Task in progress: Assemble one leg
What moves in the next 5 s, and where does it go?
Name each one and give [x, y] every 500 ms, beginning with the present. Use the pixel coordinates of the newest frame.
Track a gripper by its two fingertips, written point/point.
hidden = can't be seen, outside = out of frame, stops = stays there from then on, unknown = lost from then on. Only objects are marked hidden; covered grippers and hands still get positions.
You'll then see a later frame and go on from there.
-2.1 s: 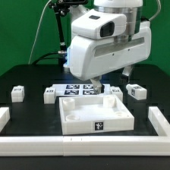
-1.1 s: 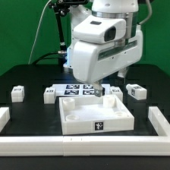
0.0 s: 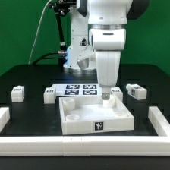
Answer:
white square tabletop: [95, 114] [95, 114] [95, 114] [95, 114] [95, 114] [96, 115] [97, 117] [109, 121] [123, 124] stops
gripper: [106, 98]/[105, 89] [105, 99]/[104, 90] [99, 101]/[93, 92] [95, 108]/[90, 98] [94, 105]/[92, 101] [93, 103]/[92, 102] [96, 104]/[95, 103] [109, 109]/[109, 108] [121, 112]/[121, 111] [122, 115]/[120, 109] [122, 118]/[118, 107]

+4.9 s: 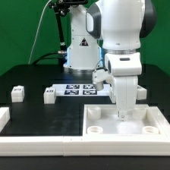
gripper: [122, 118]/[119, 107] [122, 112]/[119, 102] [126, 90]/[126, 82] [121, 91]/[129, 84] [128, 88]/[147, 84] [132, 87]/[152, 84] [133, 89]/[152, 86] [130, 90]/[149, 87] [128, 88]/[146, 85] [133, 87]/[141, 86] [133, 87]/[141, 86]

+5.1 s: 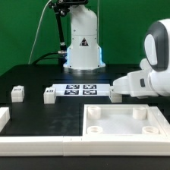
white table leg with tags: [139, 91] [139, 73] [140, 75] [139, 72] [138, 74] [143, 81] [148, 86] [152, 97] [155, 105] [156, 108] [156, 110]
gripper: [133, 86]/[141, 85] [133, 68]/[142, 66] [135, 71]/[144, 70] [130, 72]/[140, 70] [130, 73]/[140, 71] [132, 81]/[143, 79] [137, 88]/[148, 86] [142, 97]/[153, 94] [142, 105]/[154, 103] [144, 108]/[156, 106] [143, 110]/[155, 107]

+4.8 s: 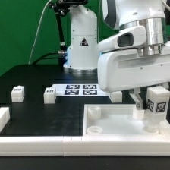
white table leg with tags: [157, 109] [156, 111] [155, 113] [156, 114] [156, 114] [156, 114] [156, 114] [156, 114] [156, 114] [155, 114] [154, 114]
gripper: [145, 109]/[157, 106] [141, 112]/[153, 109] [143, 115]/[155, 112] [135, 116]/[161, 111] [135, 114]/[162, 108] [136, 106]/[163, 100] [138, 104]/[164, 96] [138, 105]/[165, 97] [133, 106]/[163, 99] [138, 111]/[167, 104] [144, 109]/[160, 106]

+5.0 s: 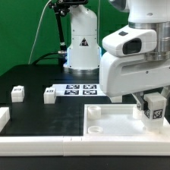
gripper: [144, 109]/[160, 106] [145, 109]/[159, 106] [145, 107]/[160, 108] [148, 106]/[160, 110] [144, 104]/[166, 111] [139, 106]/outside [142, 108]/outside [147, 107]/[165, 103] [148, 106]/[162, 104] [145, 104]/[160, 106] [146, 103]/[157, 107]

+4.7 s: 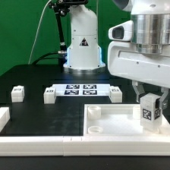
gripper: [145, 104]/[159, 107] [145, 103]/[156, 107] [140, 103]/outside [136, 107]/outside [139, 109]/[167, 106] [146, 108]/[160, 107] [146, 107]/[161, 109] [147, 106]/[158, 110] [144, 105]/[162, 112] [139, 106]/outside [139, 109]/outside

